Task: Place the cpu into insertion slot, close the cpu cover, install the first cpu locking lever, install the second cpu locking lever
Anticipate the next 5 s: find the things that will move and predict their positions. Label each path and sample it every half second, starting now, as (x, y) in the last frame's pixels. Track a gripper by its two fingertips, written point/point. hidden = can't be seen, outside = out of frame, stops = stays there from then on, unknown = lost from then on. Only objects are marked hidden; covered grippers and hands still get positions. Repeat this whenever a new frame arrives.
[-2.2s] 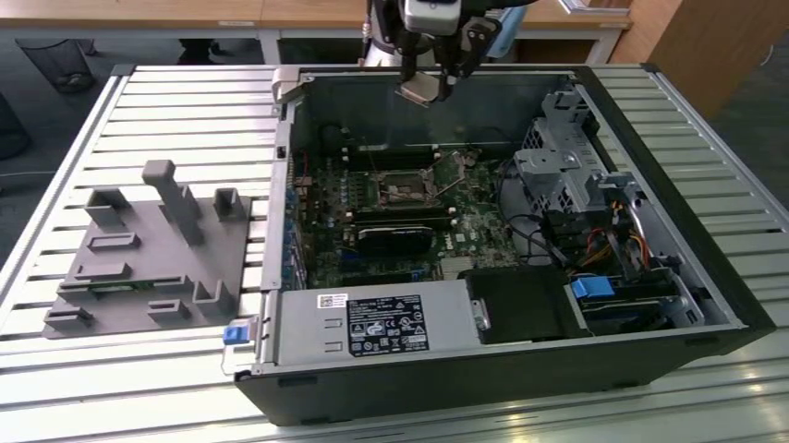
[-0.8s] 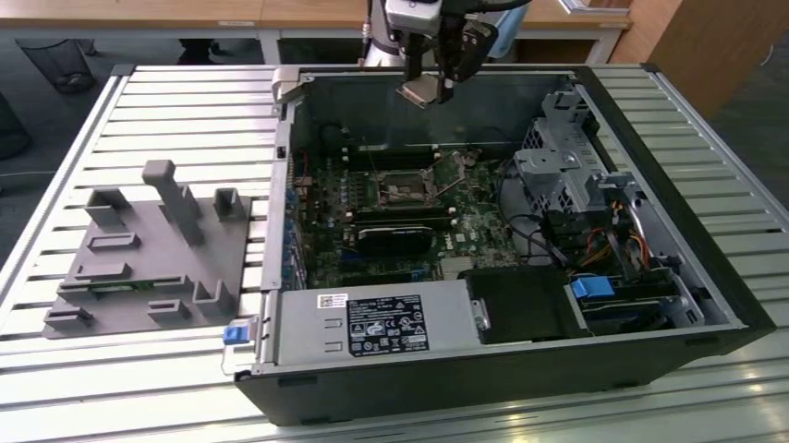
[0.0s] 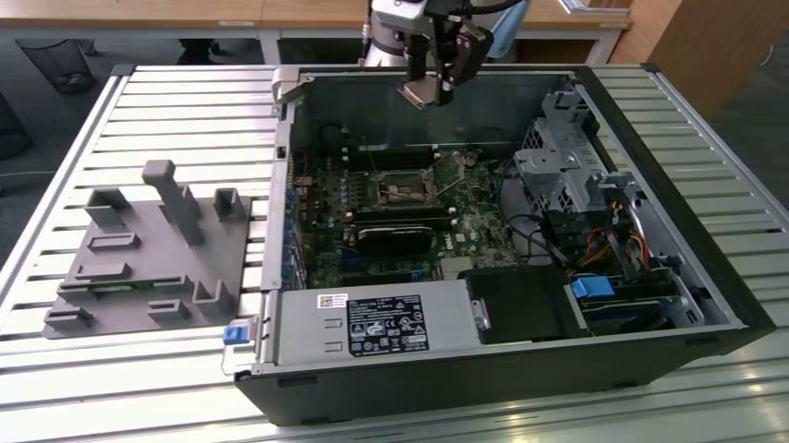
silver square CPU: (423, 91) (423, 92) (423, 93) (423, 95) (423, 97) (423, 101) (423, 105) (422, 110) (420, 114) (419, 119) (419, 124)
gripper: (440, 120)/(418, 99) (440, 121)/(419, 99) (439, 123)/(421, 100) (438, 125)/(423, 101) (437, 127)/(424, 103) (436, 130)/(426, 106) (434, 136)/(428, 111) (433, 141)/(428, 117) (432, 144)/(426, 120) (430, 149)/(423, 125) (429, 153)/(422, 128)

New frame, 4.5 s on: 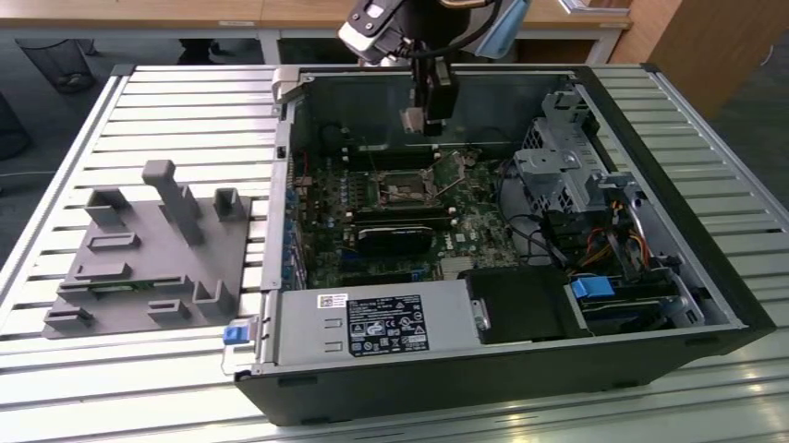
silver square CPU: (419, 119) (419, 124) (418, 129) (417, 134) (416, 137) (416, 141) (415, 144) (414, 148) stops
gripper: (430, 149)/(423, 125) (429, 153)/(422, 128) (428, 157)/(421, 133) (426, 161)/(419, 137) (425, 164)/(419, 140) (424, 168)/(418, 144) (424, 170)/(417, 147) (423, 174)/(417, 150) stops

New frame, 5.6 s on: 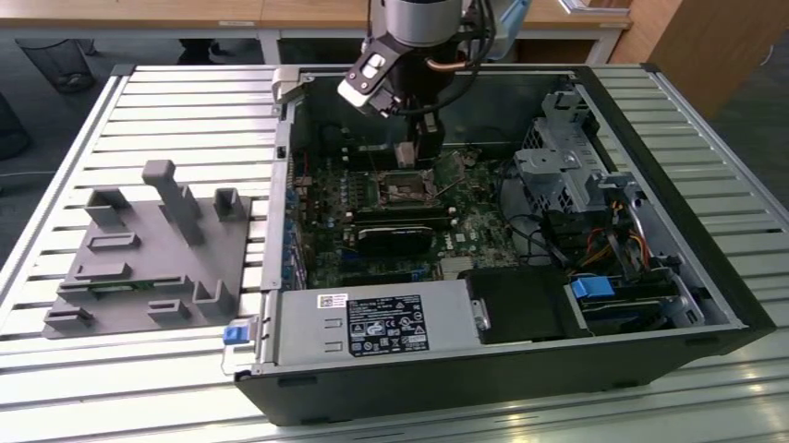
silver square CPU: (414, 154) (414, 157) (413, 160) (413, 164) (412, 167) (411, 170) (410, 173) (409, 176) (407, 179) stops
gripper: (422, 179)/(416, 156) (421, 182)/(415, 158) (421, 186)/(415, 163) (420, 189)/(414, 166) (419, 190)/(413, 167) (418, 193)/(413, 171) (416, 196)/(411, 174) (415, 198)/(409, 176) (414, 202)/(408, 179) stops

